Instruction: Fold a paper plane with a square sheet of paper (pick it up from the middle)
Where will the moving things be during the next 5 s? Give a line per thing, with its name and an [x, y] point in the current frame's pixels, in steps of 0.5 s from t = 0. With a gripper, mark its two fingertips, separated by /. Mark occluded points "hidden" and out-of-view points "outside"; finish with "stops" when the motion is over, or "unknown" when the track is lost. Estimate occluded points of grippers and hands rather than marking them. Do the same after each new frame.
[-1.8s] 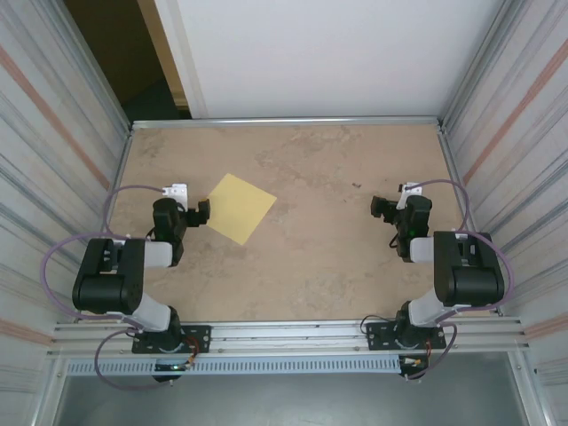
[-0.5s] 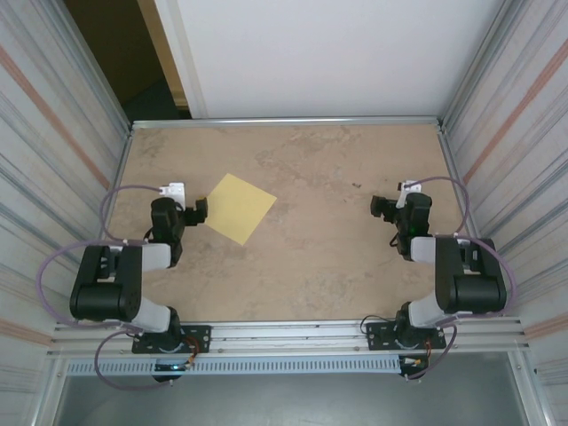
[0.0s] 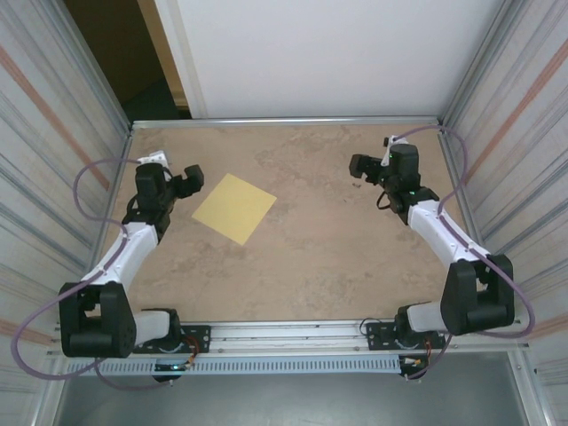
yellow square sheet of paper: [234, 209] [234, 209] [234, 209] [242, 212] [270, 221] [290, 227] [289, 226] [283, 221] [280, 219] [280, 219] [277, 214]
robot's left gripper: [167, 179]/[196, 170] [206, 204]/[227, 191] [205, 206]/[224, 192] [193, 208]/[211, 191] [203, 207]/[221, 190] [255, 210]/[275, 202] [267, 217]/[287, 211] [263, 217]/[282, 211] [256, 216]/[276, 211] stops
robot's right gripper: [357, 160]/[387, 165] [313, 182]/[336, 194] [243, 208]/[262, 211] [236, 217]/[253, 217] [294, 235]/[309, 231] [318, 215]/[332, 222] [312, 213]/[322, 219] [300, 200]/[309, 205] [299, 210]/[308, 214] [297, 219]/[308, 224] [289, 213]/[299, 218]

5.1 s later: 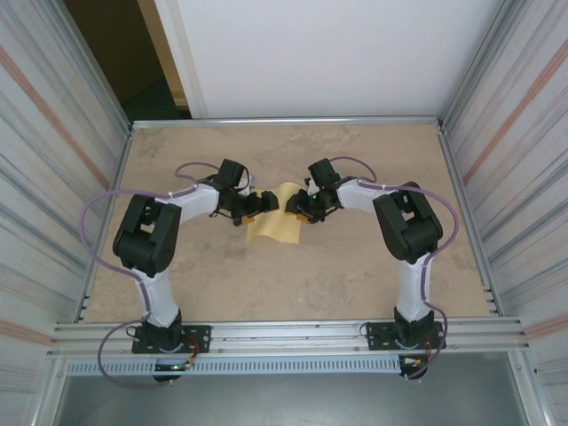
yellow square sheet of paper: [276, 213] [270, 210] [265, 205] [265, 192] [273, 171] [274, 168] [277, 171] [292, 182] [296, 200] [286, 213] [285, 215]
robot's left gripper: [255, 219]/[276, 210] [255, 219]/[274, 210] [257, 219]/[266, 216] [265, 194]/[268, 193] [275, 174]/[276, 171] [272, 170]/[274, 168] [270, 175]/[272, 171] [250, 202]/[261, 188] [247, 207]/[259, 192] [262, 222]/[276, 210] [267, 225]/[281, 216]
robot's right gripper: [287, 212]/[297, 217] [277, 213]/[285, 217] [276, 214]/[283, 218] [303, 185]/[313, 195] [291, 163]/[300, 176] [287, 161]/[292, 169] [292, 167]/[292, 167] [307, 175]/[308, 176] [283, 186]/[283, 187] [294, 208]/[294, 208] [290, 209]/[290, 209]

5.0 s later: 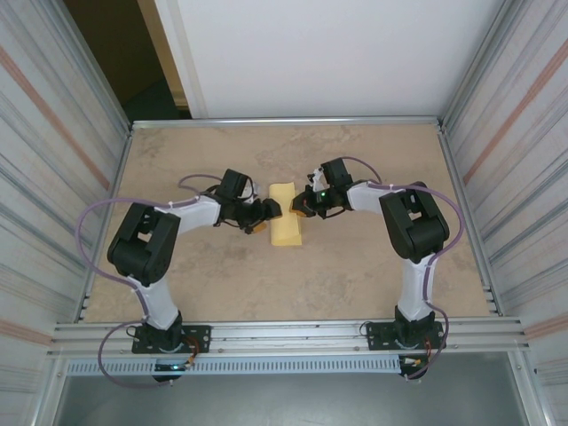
robot's right gripper: [290, 209]/[290, 209] [290, 211]/[290, 211] [301, 201]/[309, 206] [309, 200]/[318, 206] [309, 201]/[318, 207] [305, 206]/[314, 212] [304, 208]/[312, 213] [302, 210]/[310, 215] [295, 212]/[299, 214] [294, 215]/[296, 216] [295, 219]/[297, 220]

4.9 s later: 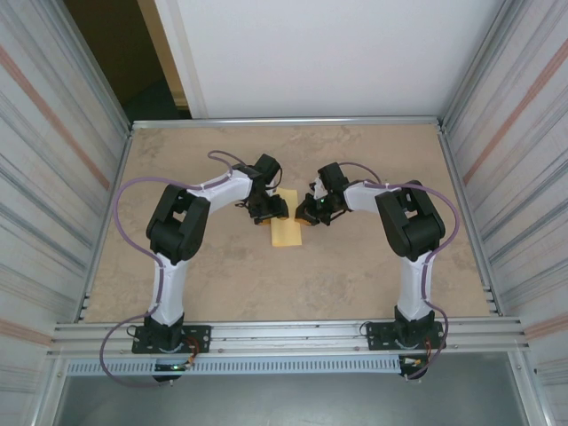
robot's left gripper: [269, 228]/[282, 225] [267, 220]/[281, 217] [283, 205]/[288, 203] [288, 220]/[289, 219] [278, 221]/[279, 221] [260, 220]/[261, 219] [287, 219]/[288, 219] [262, 215]/[263, 214] [284, 208]/[285, 208] [260, 200]/[261, 199] [280, 197]/[281, 197]

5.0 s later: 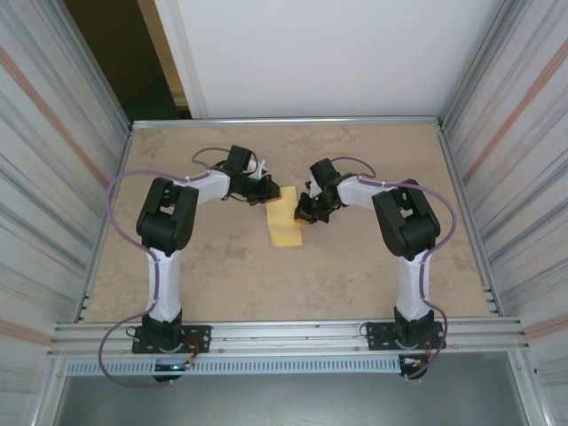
robot's left gripper: [280, 197]/[281, 196] [265, 192]/[265, 192] [264, 195]/[265, 195] [282, 225]/[282, 225] [270, 234]/[271, 234] [271, 226]/[271, 226] [269, 227]/[269, 226] [280, 226]/[281, 226] [274, 240]/[275, 239] [258, 248]/[259, 248] [271, 229]/[275, 227]
robot's right gripper: [297, 223]/[297, 223] [297, 223]/[297, 223] [297, 223]/[297, 223] [297, 223]/[297, 223] [297, 223]/[297, 223] [297, 223]/[297, 223] [297, 223]/[297, 223] [297, 223]/[297, 223] [297, 223]/[297, 223] [296, 222]/[297, 222] [301, 207]/[309, 211]

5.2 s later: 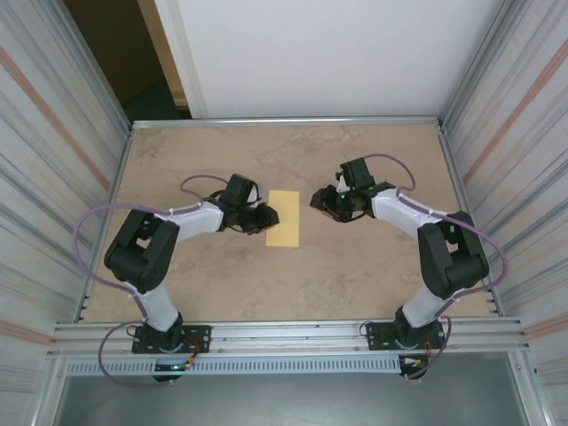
robot's left gripper: [274, 225]/[278, 223] [278, 213]/[283, 211] [276, 219]/[280, 217] [275, 220]/[279, 217] [275, 221]/[279, 217] [275, 220]/[279, 217] [275, 220]/[279, 217] [275, 220]/[279, 218] [279, 213]/[284, 210] [276, 218]/[279, 217] [277, 218]/[280, 217]
robot's right gripper: [312, 205]/[322, 211] [310, 214]/[320, 220] [306, 216]/[316, 223] [299, 231]/[308, 237] [298, 239]/[306, 244] [297, 239]/[302, 243] [295, 235]/[299, 238] [297, 232]/[299, 233] [301, 236]/[302, 237] [302, 234]/[302, 235] [294, 229]/[294, 229]

